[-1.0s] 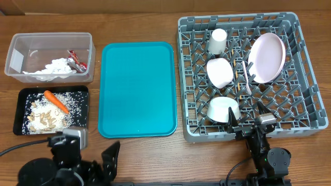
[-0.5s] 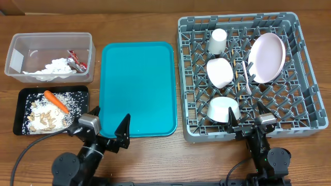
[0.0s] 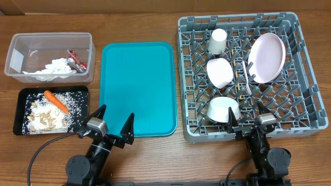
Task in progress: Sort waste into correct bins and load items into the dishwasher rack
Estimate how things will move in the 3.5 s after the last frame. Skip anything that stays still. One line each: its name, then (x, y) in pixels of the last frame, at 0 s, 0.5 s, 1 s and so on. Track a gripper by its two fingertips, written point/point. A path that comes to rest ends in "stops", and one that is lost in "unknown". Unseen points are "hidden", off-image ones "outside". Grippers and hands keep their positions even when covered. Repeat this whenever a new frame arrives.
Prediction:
robot's left gripper: (106, 105)/(132, 113) (106, 108)/(131, 113) (98, 107)/(126, 112) stops

